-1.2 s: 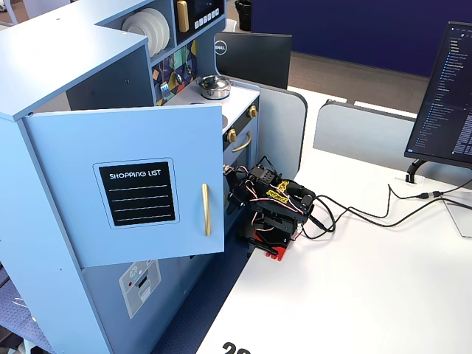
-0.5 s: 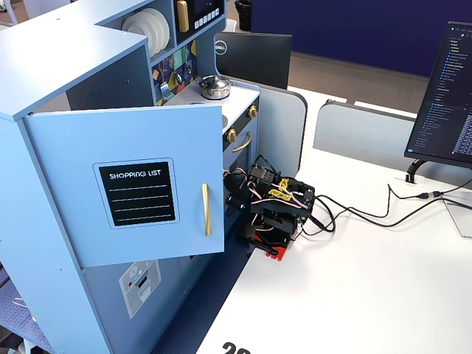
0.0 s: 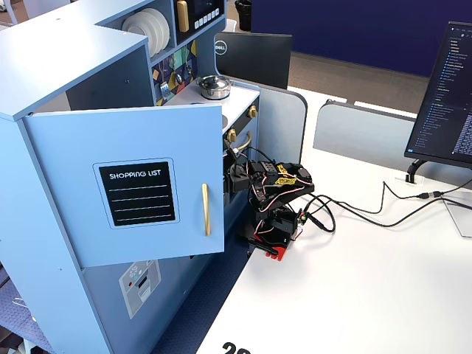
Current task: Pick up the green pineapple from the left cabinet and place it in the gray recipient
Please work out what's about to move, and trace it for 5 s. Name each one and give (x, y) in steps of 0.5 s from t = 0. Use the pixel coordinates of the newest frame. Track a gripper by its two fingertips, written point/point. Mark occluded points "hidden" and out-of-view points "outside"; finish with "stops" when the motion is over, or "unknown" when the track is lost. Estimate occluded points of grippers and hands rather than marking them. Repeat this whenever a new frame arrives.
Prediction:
black robot gripper: (193, 196)/(193, 190) (180, 197)/(179, 187) (166, 197)/(165, 183) (153, 198)/(151, 179) (142, 195)/(141, 181) (155, 195)/(155, 186) (180, 184)/(180, 176) (177, 150)/(180, 143) (175, 116)/(179, 109) (179, 114)/(185, 105) (185, 120)/(193, 109)

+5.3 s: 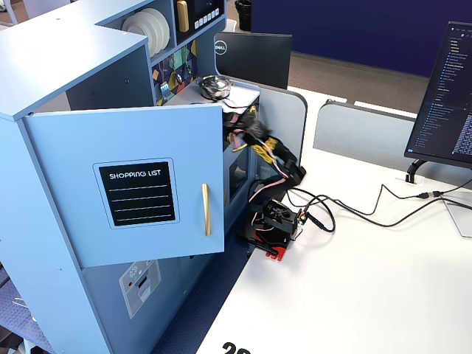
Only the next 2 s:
black robot gripper: (189, 124)/(198, 111) (207, 167)/(212, 159) (225, 211)/(226, 207) (227, 214)/(228, 210) (227, 215)/(228, 211)

